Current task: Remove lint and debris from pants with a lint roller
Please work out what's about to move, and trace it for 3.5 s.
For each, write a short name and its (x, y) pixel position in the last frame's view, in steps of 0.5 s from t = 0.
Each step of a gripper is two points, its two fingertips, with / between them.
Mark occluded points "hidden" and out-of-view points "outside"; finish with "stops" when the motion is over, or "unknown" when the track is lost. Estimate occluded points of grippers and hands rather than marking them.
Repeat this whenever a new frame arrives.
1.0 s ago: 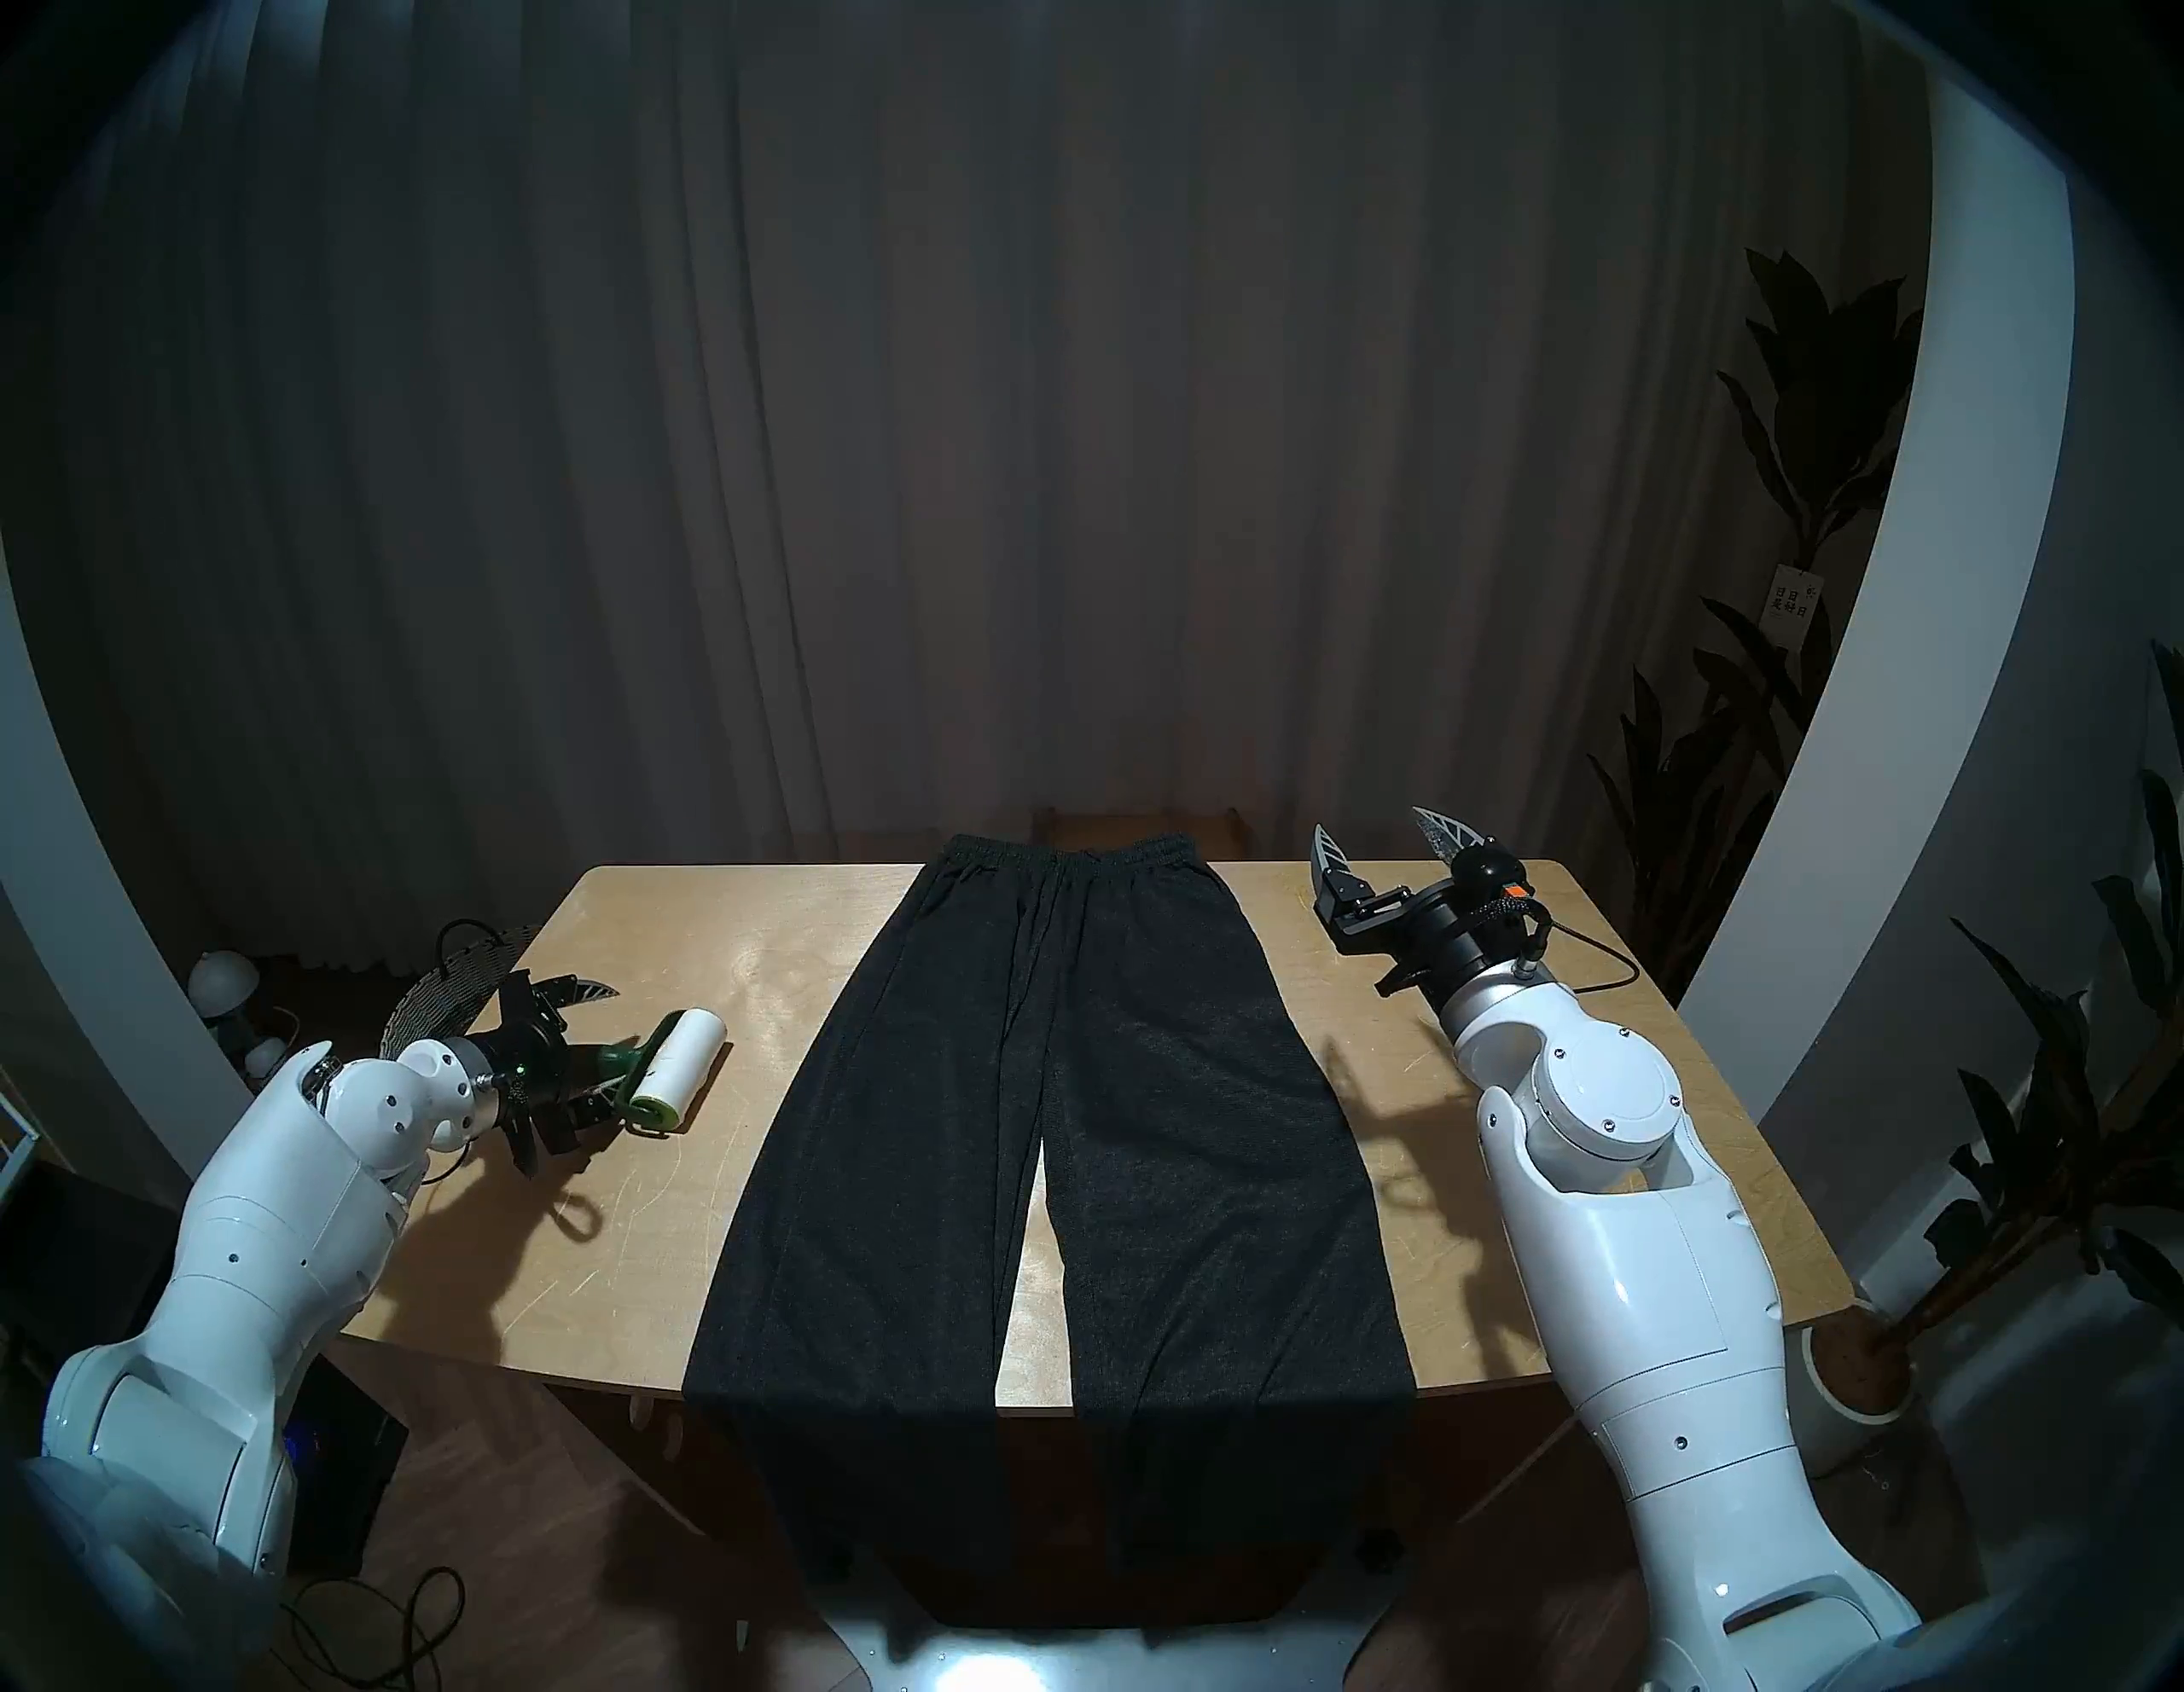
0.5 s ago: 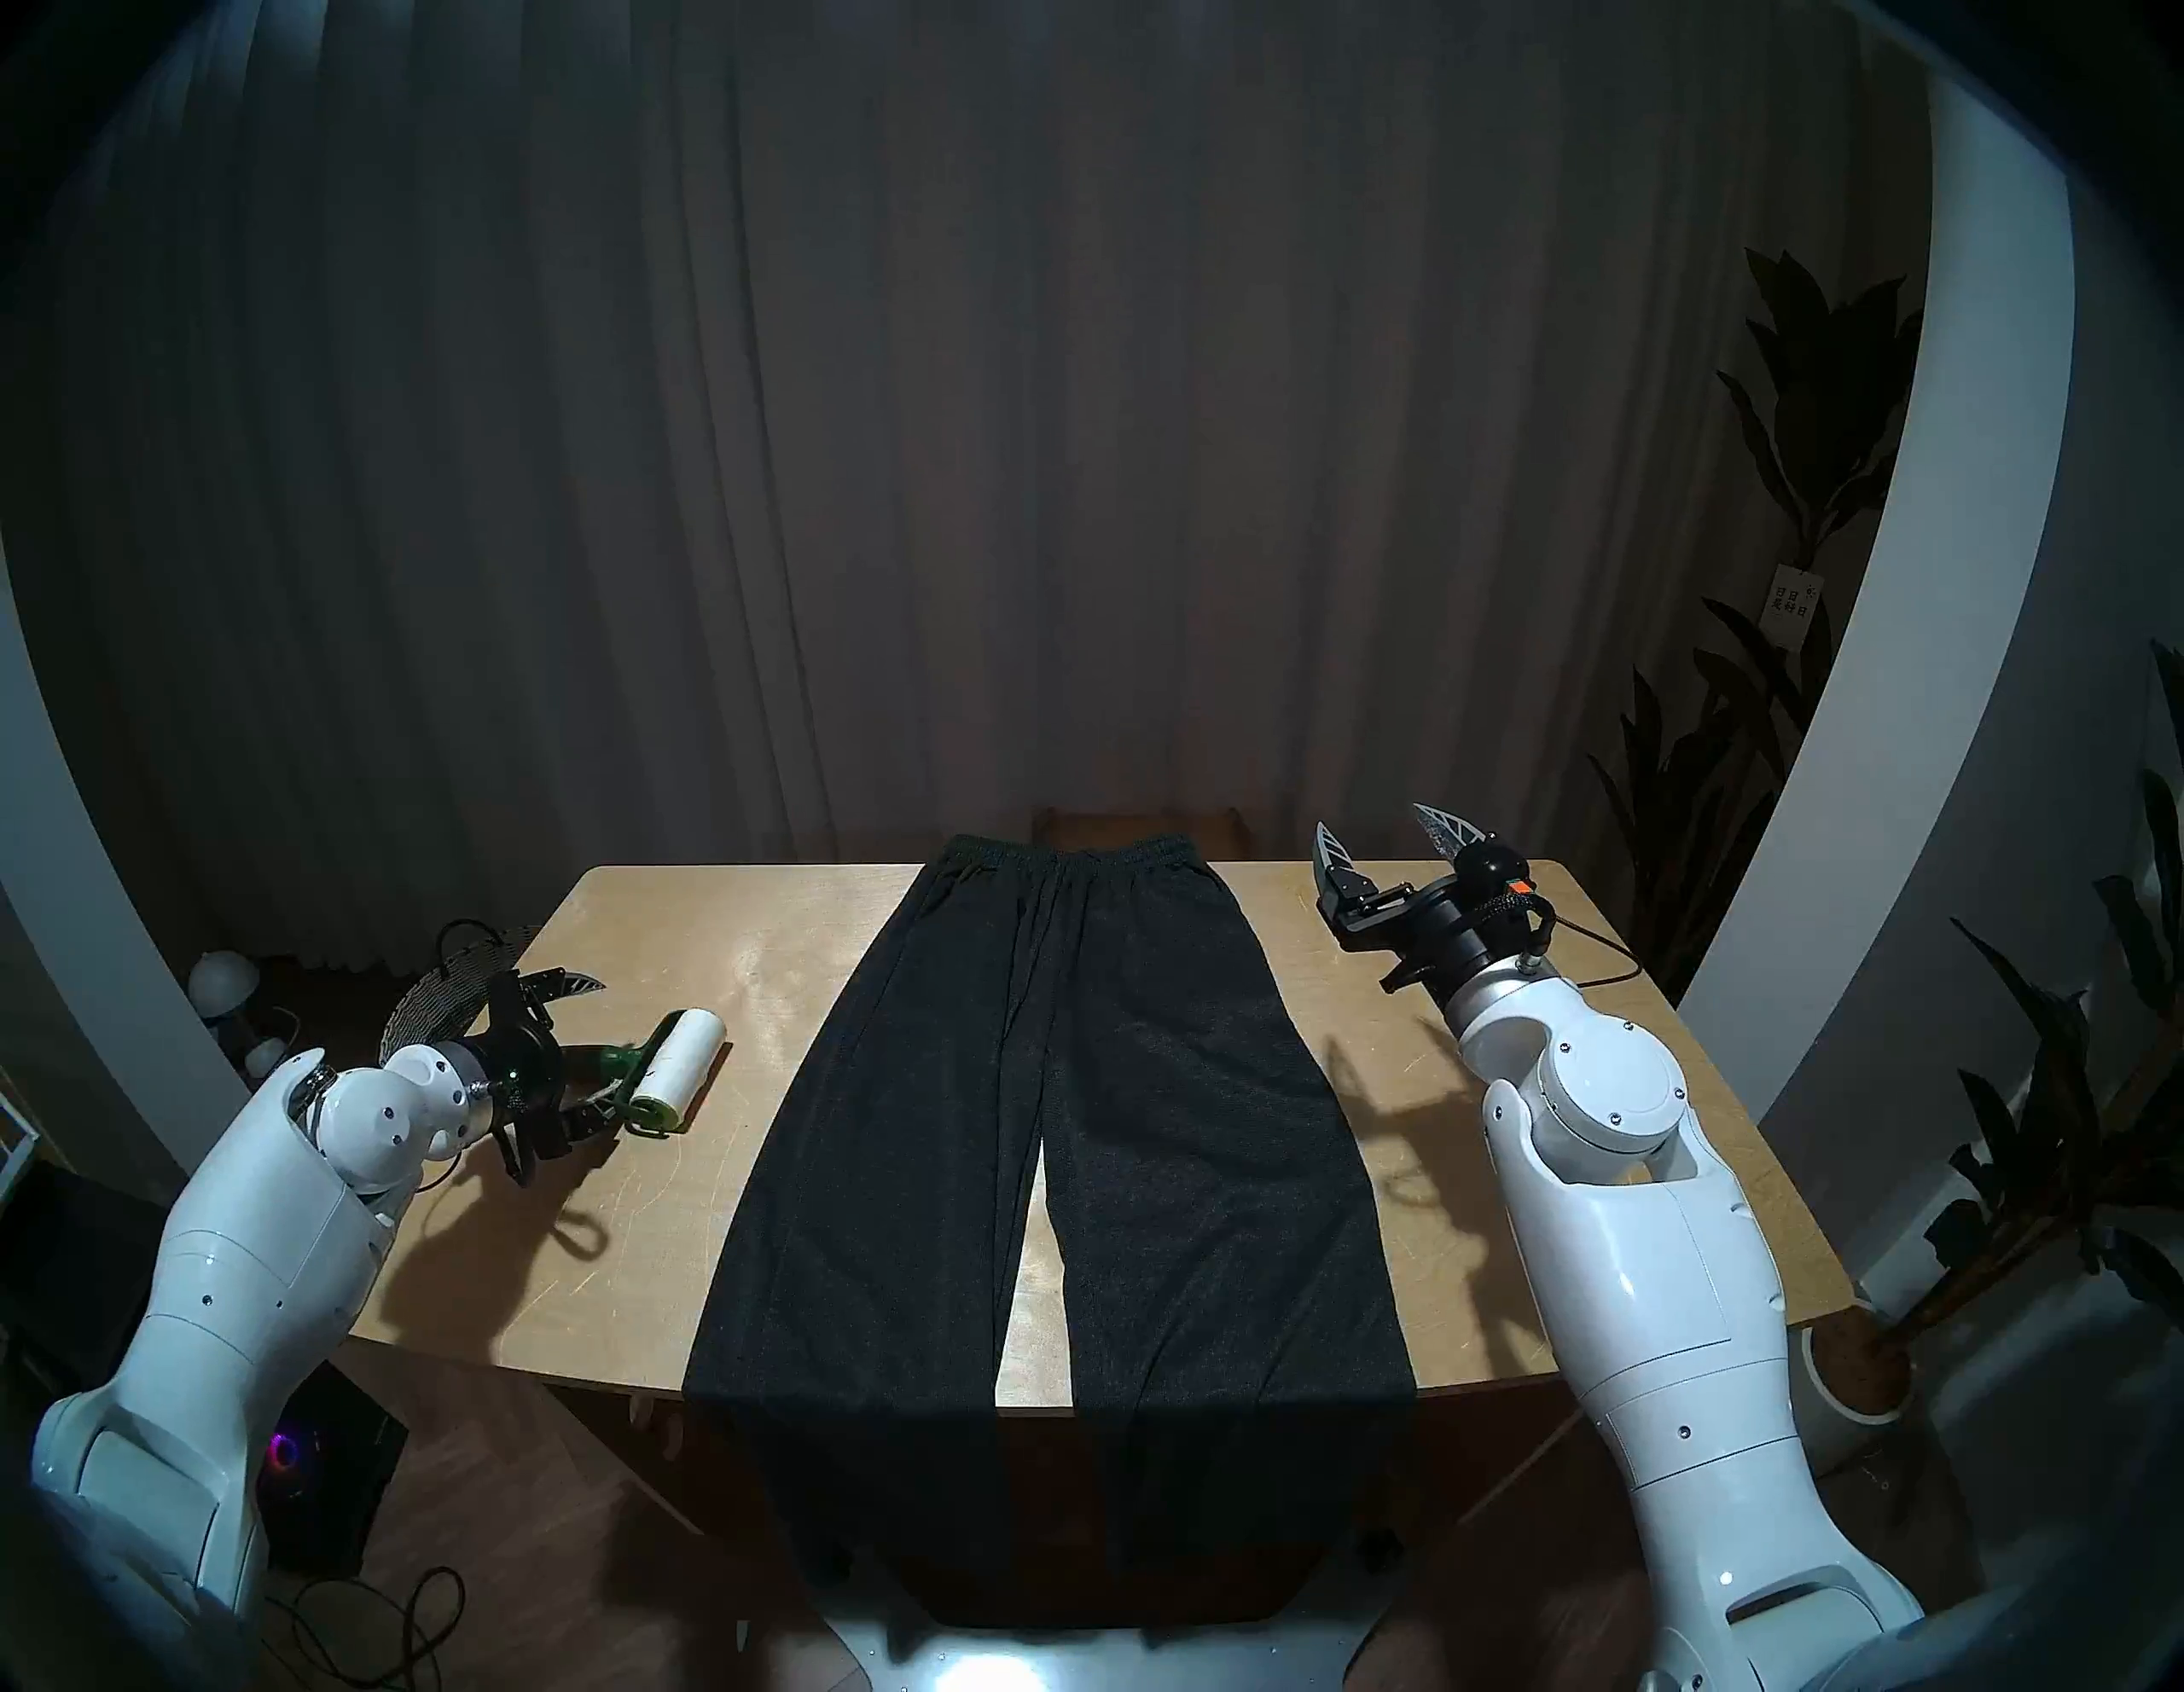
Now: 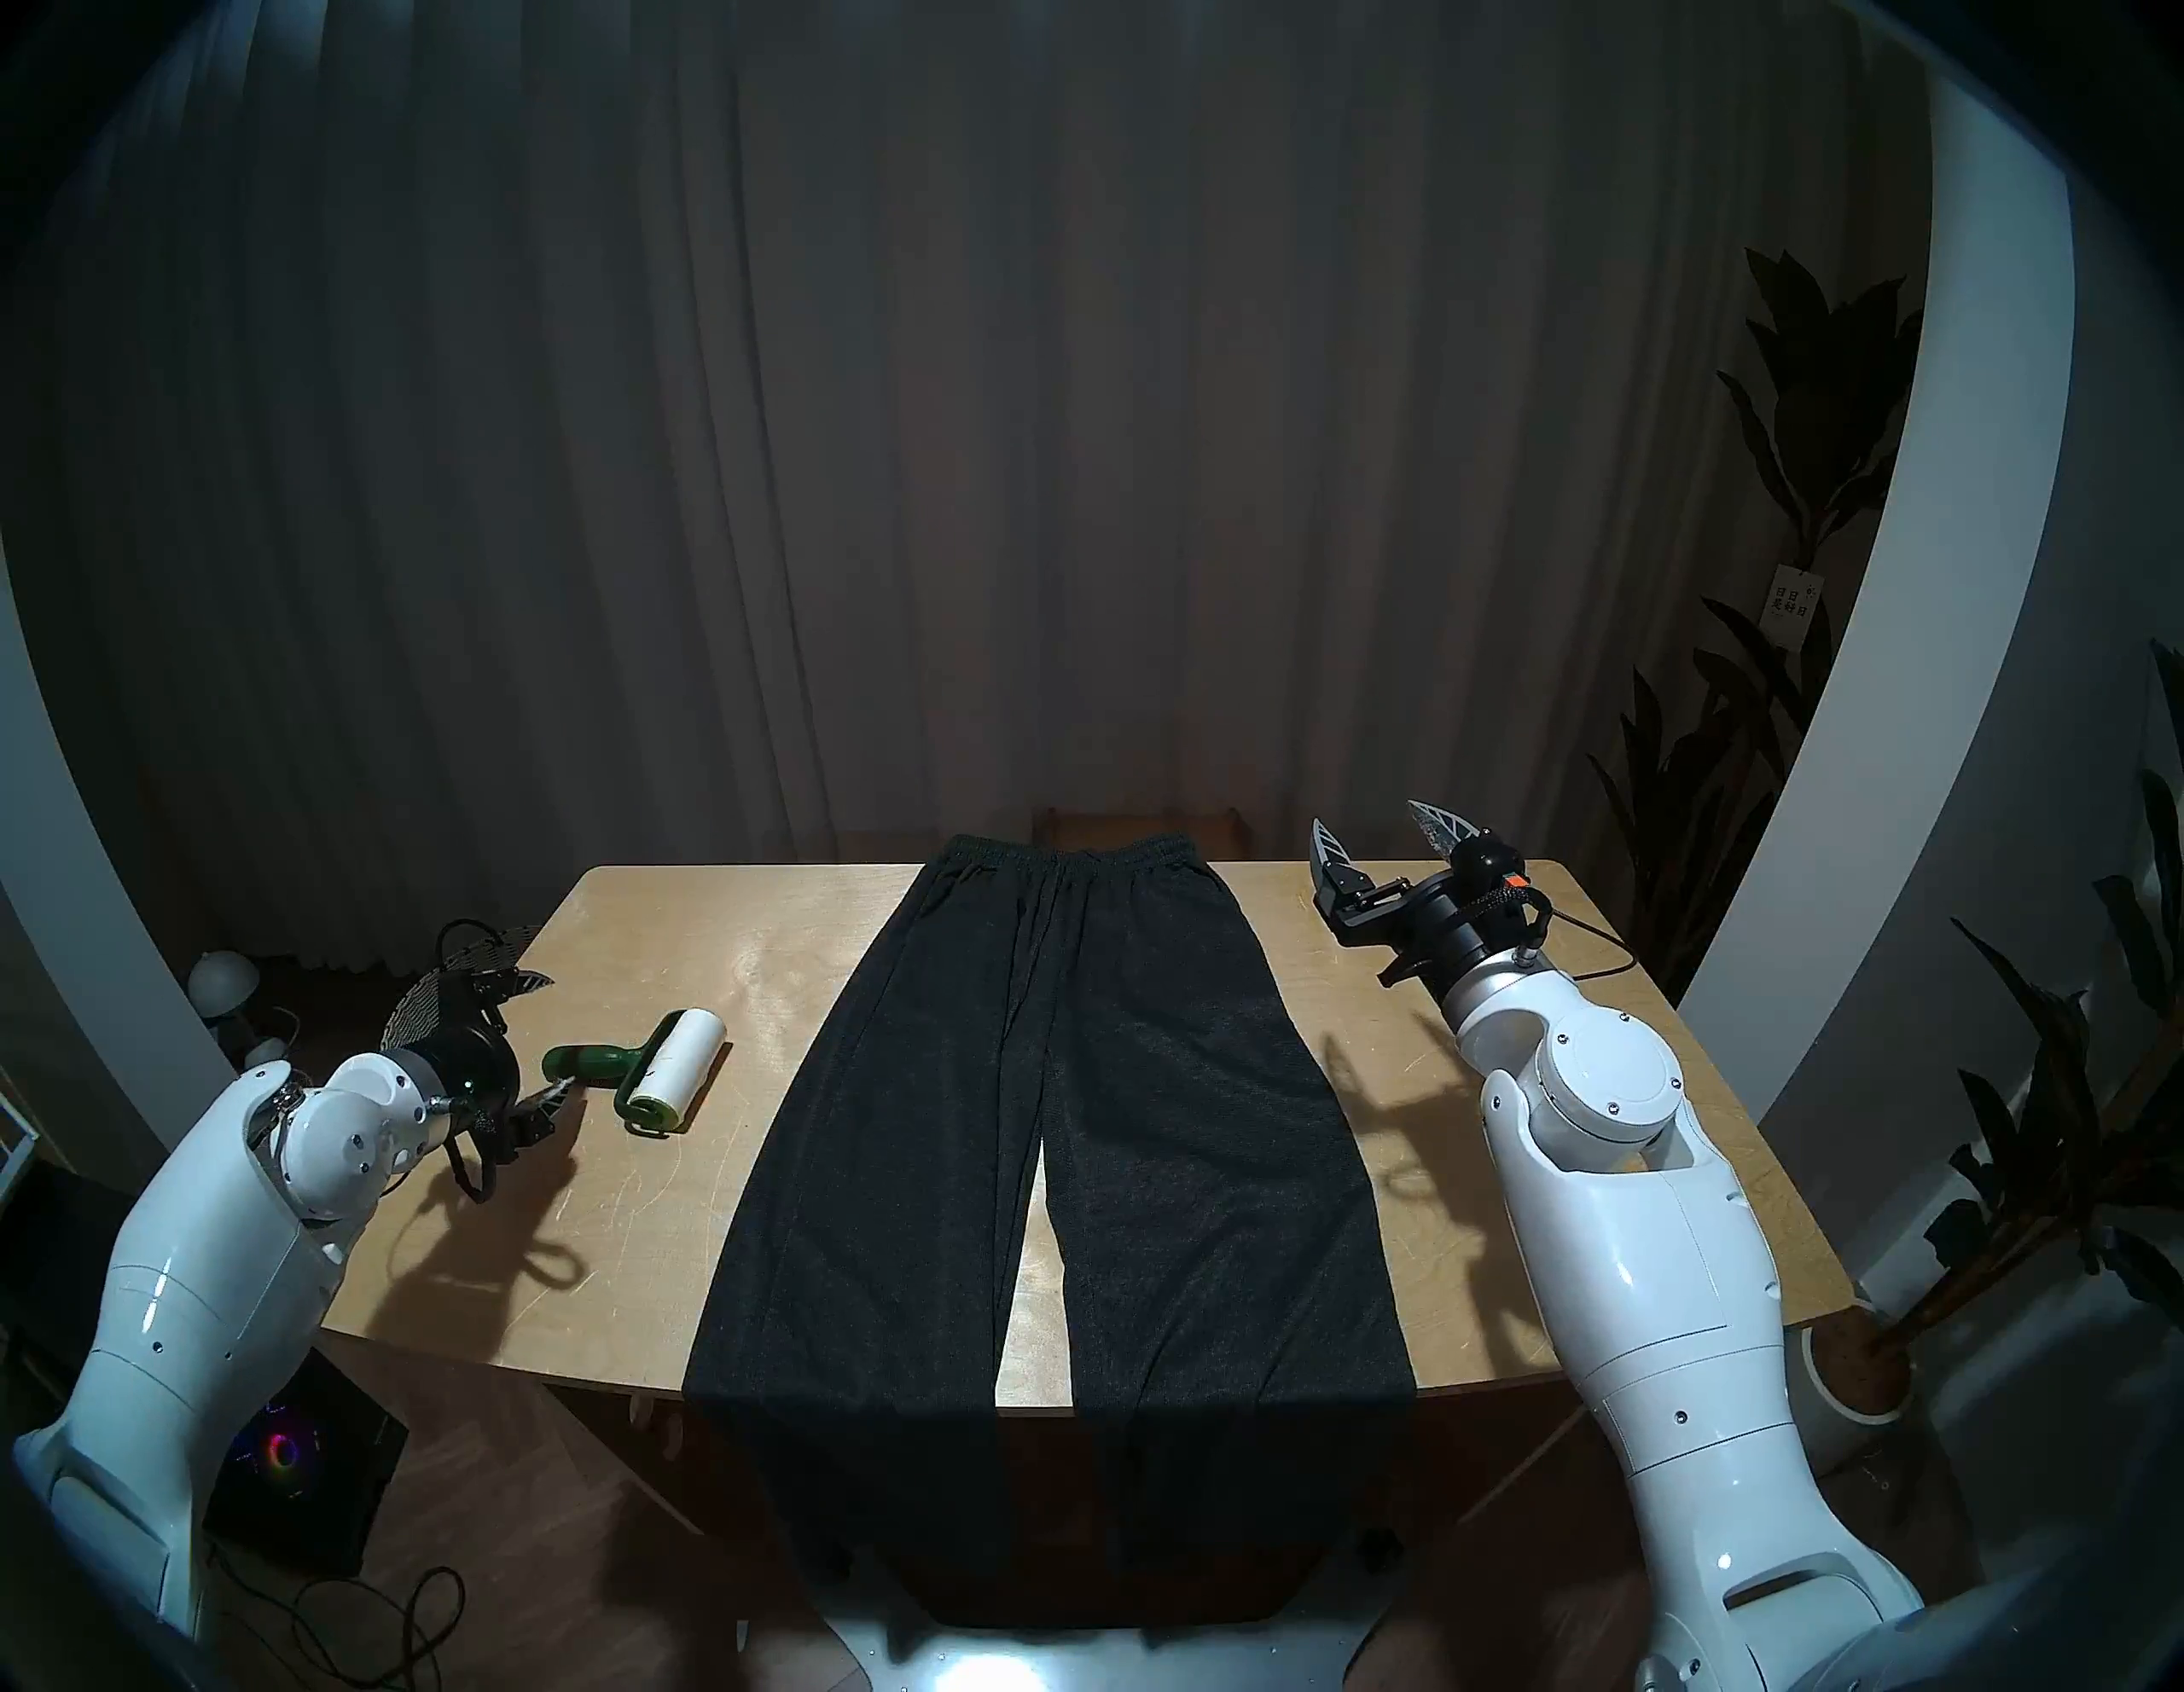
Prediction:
robot's left gripper: (572, 1074)/(553, 988) (552, 1025)/(561, 942) (524, 1020)/(576, 964) (524, 941)/(598, 921) (562, 918)/(639, 918) (568, 890)/(640, 891) (599, 891)/(667, 881) unknown
robot's right gripper: (1405, 804)/(1316, 822) (1397, 809)/(1310, 827) (1395, 814)/(1307, 833) (1397, 862)/(1310, 877) (1402, 879)/(1320, 885) (1385, 905)/(1309, 911) (1398, 870)/(1323, 871) unknown

